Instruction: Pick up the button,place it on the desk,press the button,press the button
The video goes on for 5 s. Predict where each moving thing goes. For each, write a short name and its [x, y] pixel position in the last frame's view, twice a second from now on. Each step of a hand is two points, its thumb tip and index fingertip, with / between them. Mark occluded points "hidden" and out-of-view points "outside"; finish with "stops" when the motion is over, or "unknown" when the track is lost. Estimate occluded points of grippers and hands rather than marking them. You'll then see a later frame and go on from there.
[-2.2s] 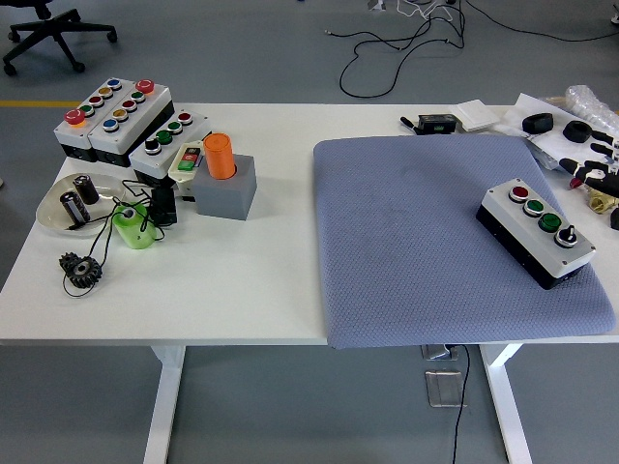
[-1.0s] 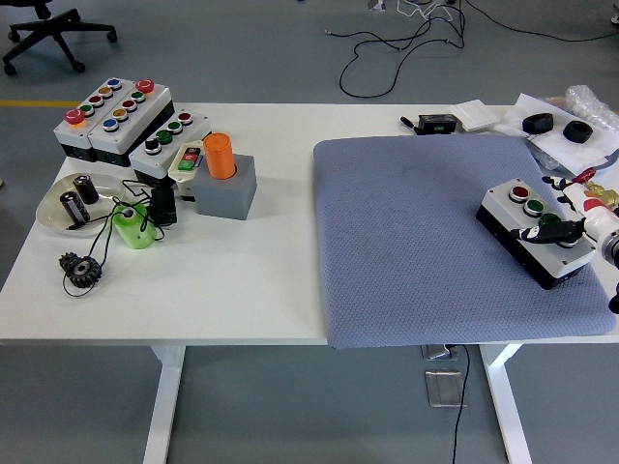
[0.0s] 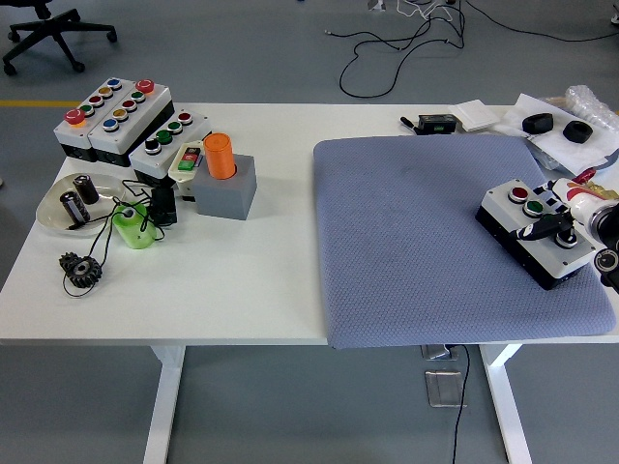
white and black four-button control box: [535, 234] [541, 234] [542, 220] [526, 201] [493, 206] [467, 236] [452, 254] [448, 261] [452, 265] [457, 268] [458, 265]
black and white five-fingered robot hand: [511, 235]/[535, 190] [517, 239]/[544, 195] [521, 229]/[549, 182] [507, 216]/[529, 162] [480, 227]/[486, 166] [463, 261]/[445, 201] [450, 278]/[426, 222] [446, 283]/[420, 229] [449, 285]/[423, 232] [455, 287]/[428, 234] [458, 279]/[426, 227]

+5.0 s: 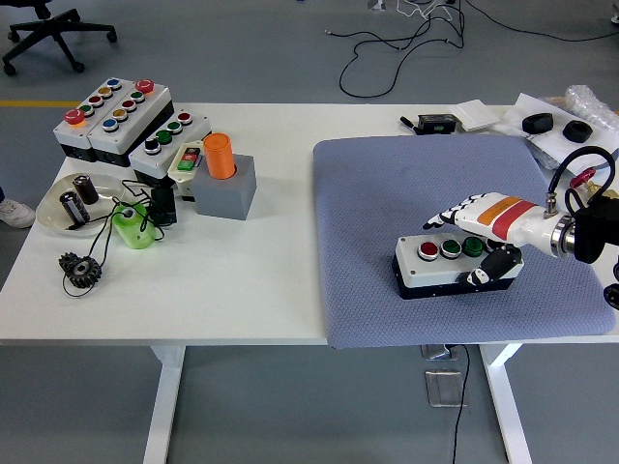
black and white five-fingered robot hand: [458, 279]/[426, 227] [460, 252]/[428, 198] [480, 206]/[461, 143] [501, 220]/[480, 196] [483, 251]/[462, 233] [475, 261]/[454, 242] [473, 260]/[452, 242] [472, 262]/[452, 243] [472, 253]/[447, 228] [460, 252]/[435, 232] [450, 259]/[428, 244]

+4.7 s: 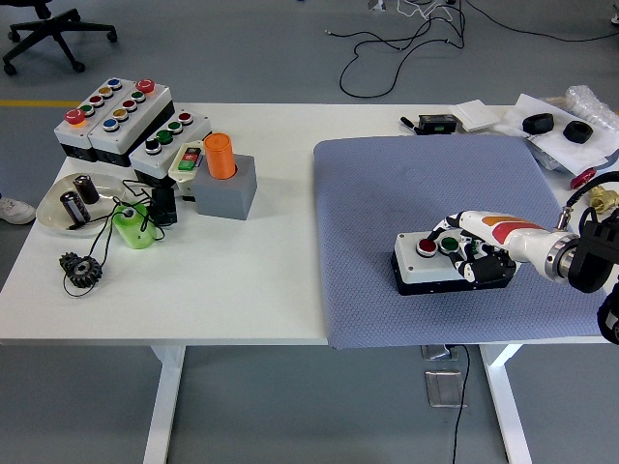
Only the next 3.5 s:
black and white five-fingered robot hand: [452, 256]/[428, 242] [449, 261]/[427, 246] [452, 264]/[430, 247] [526, 132]/[524, 94] [605, 75]/[613, 19] outside outside outside

